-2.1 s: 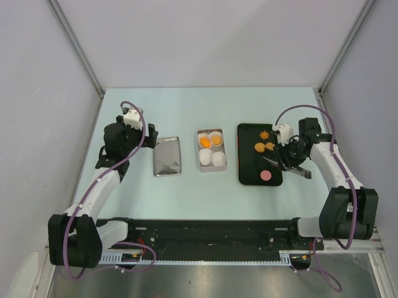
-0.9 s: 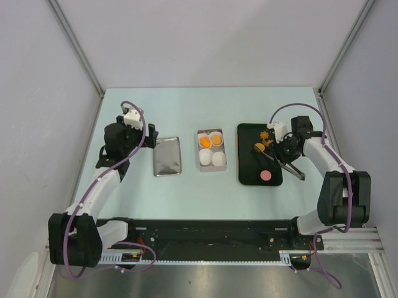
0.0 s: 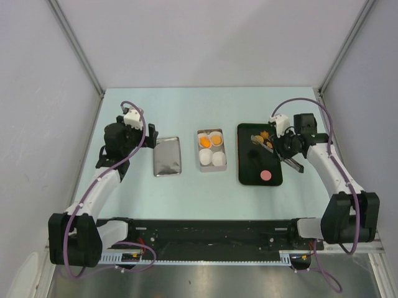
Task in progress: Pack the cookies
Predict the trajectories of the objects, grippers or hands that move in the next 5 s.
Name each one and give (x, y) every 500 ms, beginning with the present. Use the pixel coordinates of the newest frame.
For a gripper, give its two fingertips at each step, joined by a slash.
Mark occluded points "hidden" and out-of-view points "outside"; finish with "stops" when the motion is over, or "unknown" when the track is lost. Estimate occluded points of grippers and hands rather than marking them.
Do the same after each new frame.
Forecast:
metal tongs: (277, 153) (256, 150) (244, 156) (243, 158) (242, 163) (242, 164) (242, 164) (242, 163) (245, 156) (276, 148) (289, 153)
round orange cookie: (258, 140) (233, 137) (221, 145) (220, 149) (220, 155) (220, 157) (220, 158) (218, 161) stops
robot's right gripper: (274, 155)/(280, 152) (255, 153)/(260, 148) (244, 159)/(249, 154) (242, 162)/(246, 156) (241, 167)/(245, 161) (241, 168)/(245, 163) (240, 169)/(245, 162) (240, 170)/(246, 162) (244, 161)/(250, 154) (271, 151)/(278, 146) (285, 156)/(293, 152)

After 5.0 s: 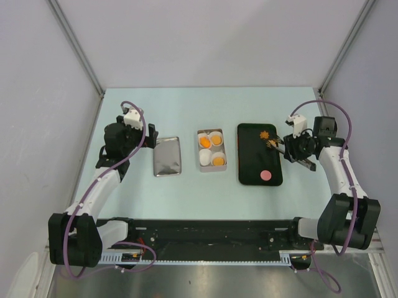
metal tongs: (290, 153) (290, 154) (291, 154) (291, 155) (291, 155) (290, 154) (293, 165) (292, 181) stops
robot's right gripper: (285, 156)/(293, 152) (286, 159)/(294, 155) (286, 158)/(294, 154) (287, 157)/(295, 153) (287, 158)/(295, 154) (284, 158)/(292, 153) (285, 169)/(292, 163) (287, 184)/(294, 177) stops

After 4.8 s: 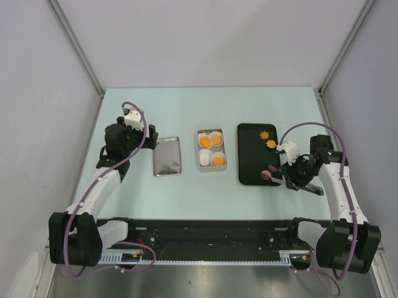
metal tongs: (292, 182) (291, 181) (287, 174) (269, 161) (246, 153) (235, 155) (233, 157) (231, 159) (230, 159) (230, 157) (231, 149)
round pink cookie: (266, 175) (266, 173) (261, 165) (243, 150) (221, 145) (209, 148) (207, 151) (206, 154) (205, 157) stops
robot's right gripper: (287, 186)/(294, 180) (289, 185)/(293, 180) (284, 179)/(289, 175) (266, 161)/(270, 156) (243, 157)/(246, 152) (233, 157)/(236, 152) (231, 160)/(234, 154) (230, 161)/(233, 156) (228, 163)/(232, 157) (228, 164)/(232, 156) (228, 156)/(233, 148)

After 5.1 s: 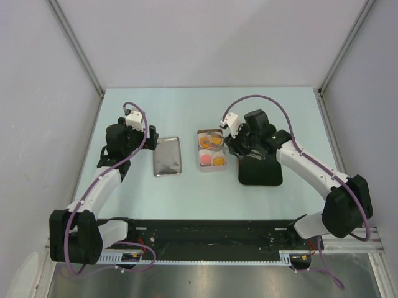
metal tongs: (231, 147) (272, 123) (299, 134) (303, 144) (299, 152) stops
robot's left gripper: (138, 129)/(157, 134) (138, 129)/(157, 134) (138, 129)/(158, 134) (138, 129)/(158, 134) (138, 129)/(158, 134) (138, 129)/(158, 134) (138, 129)/(158, 134) (139, 129)/(158, 135) (140, 131)/(159, 136) (143, 148)/(158, 151) (146, 152)/(157, 154)
robot's right gripper: (231, 151)/(236, 144) (268, 125)/(277, 121) (295, 137)/(305, 136) (299, 146)/(308, 145) (296, 155)/(305, 155) (294, 156)/(306, 154) (291, 157)/(308, 155) (291, 143)/(311, 139) (255, 144)/(272, 133) (245, 144)/(260, 133) (245, 144)/(260, 134)

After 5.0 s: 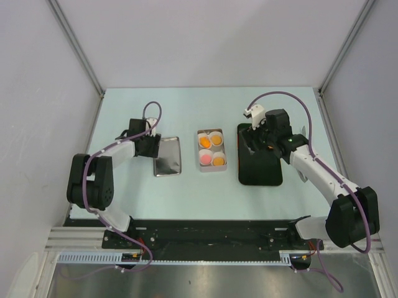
blue and silver tin lid: (167, 156) (167, 156) (167, 157) (166, 158) (166, 153) (169, 130) (182, 130) (191, 133) (196, 132) (208, 122) (230, 109)
robot's left gripper: (146, 152)/(157, 154) (148, 154)/(156, 155) (153, 153)/(155, 153) (155, 152)/(155, 152) (154, 143)/(154, 143) (156, 119)/(156, 119) (171, 121)/(171, 121) (178, 125)/(178, 125) (176, 123)/(180, 124) (168, 113)/(178, 118) (162, 109)/(170, 114)
robot's right gripper: (245, 144)/(260, 134) (246, 144)/(259, 134) (246, 144)/(259, 135) (247, 143)/(258, 135) (239, 145)/(252, 134) (214, 139)/(226, 127) (197, 137)/(206, 127) (191, 136)/(198, 129) (195, 133)/(196, 132) (211, 125)/(212, 124) (239, 112)/(240, 111)

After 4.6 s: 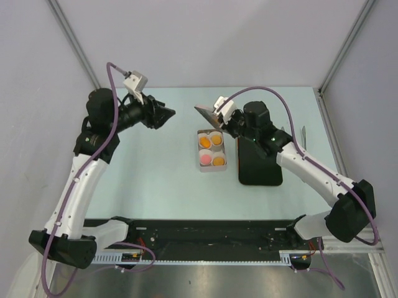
blue and silver tin lid: (212, 119) (238, 105) (222, 110) (210, 127) (201, 128) (195, 131) (190, 133) (189, 135) (187, 133) (183, 123) (181, 116)
robot's left gripper: (165, 105)/(175, 111) (163, 113)/(171, 117) (169, 115)/(175, 117) (171, 118)/(176, 118) (174, 123)/(179, 122) (177, 124)/(180, 121) (182, 127)/(185, 125) (184, 127)/(184, 127) (181, 128)/(181, 128) (175, 116)/(175, 116) (172, 113)/(172, 112)
robot's right gripper: (221, 121)/(222, 120) (248, 107)/(248, 105) (225, 109)/(225, 107) (212, 125)/(212, 123) (203, 125)/(203, 124) (197, 129)/(196, 128) (190, 131)/(190, 130) (190, 134)/(189, 131) (194, 136)/(191, 127) (205, 136)/(202, 124) (231, 106)/(237, 89)

